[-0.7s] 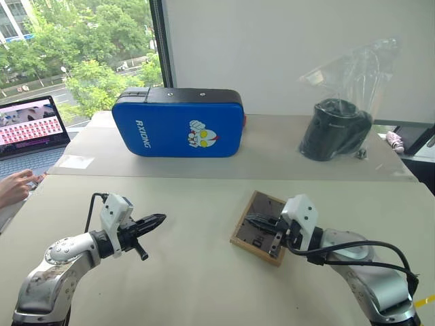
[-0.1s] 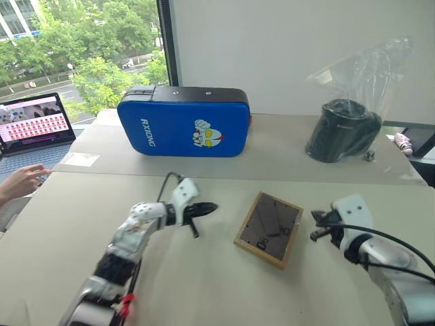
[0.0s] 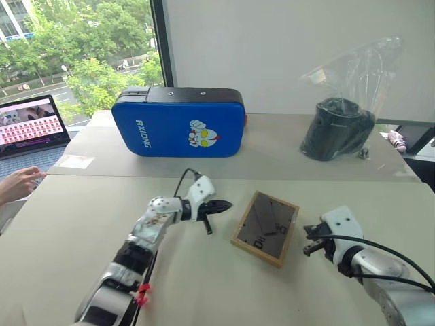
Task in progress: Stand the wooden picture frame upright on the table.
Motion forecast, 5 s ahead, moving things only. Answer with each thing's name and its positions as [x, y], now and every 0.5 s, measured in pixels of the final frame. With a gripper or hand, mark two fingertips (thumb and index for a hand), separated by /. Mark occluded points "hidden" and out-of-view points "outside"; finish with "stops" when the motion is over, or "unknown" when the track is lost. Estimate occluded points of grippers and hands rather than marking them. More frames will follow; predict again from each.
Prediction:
wooden picture frame: [266, 229] [234, 220] [215, 219] [205, 223] [202, 227] [202, 227] [200, 226] [197, 225] [197, 225] [198, 226] [201, 229]
left gripper: [232, 204]/[232, 206] [218, 210]/[218, 213] [200, 219]/[200, 221] [181, 229]/[181, 232] [162, 222]/[164, 228] [158, 207]/[159, 224] [170, 217]/[169, 232] [183, 227]/[179, 240] [189, 232]/[184, 244] [190, 233]/[185, 245] [193, 236]/[189, 248]
right gripper: [304, 228]/[304, 226] [248, 226]/[248, 223] [226, 226]/[227, 224] [227, 229]/[228, 226] [227, 233]/[228, 231] [230, 234]/[231, 232] [236, 226]/[237, 224] [242, 218]/[243, 216] [223, 210]/[226, 207] [185, 222]/[194, 215] [198, 223]/[209, 213]
human hand: [36, 185]/[48, 174] [32, 187]/[41, 176] [31, 187]/[40, 177] [34, 186]/[41, 175] [32, 185]/[41, 174] [34, 185]/[43, 173] [33, 185]/[39, 174] [32, 186]/[36, 176] [24, 184]/[22, 175] outside outside

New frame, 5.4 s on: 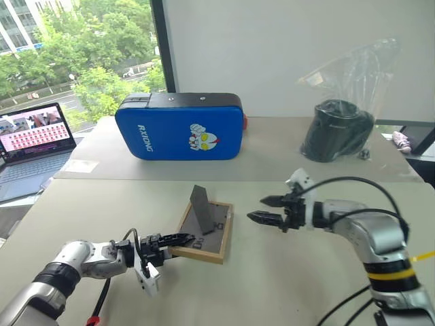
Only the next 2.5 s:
wooden picture frame: [203, 230] [204, 228] [207, 221] [209, 211] [219, 197] [226, 193]
left gripper: [195, 237]/[190, 249] [196, 234]/[191, 247] [180, 215]/[183, 231] [160, 191]/[172, 210] [143, 192]/[161, 209] [147, 207]/[166, 223]
right gripper: [247, 215]/[260, 201] [228, 218]/[230, 248] [218, 218]/[221, 239] [219, 215]/[220, 229] [231, 196]/[232, 203] [237, 185]/[244, 183]

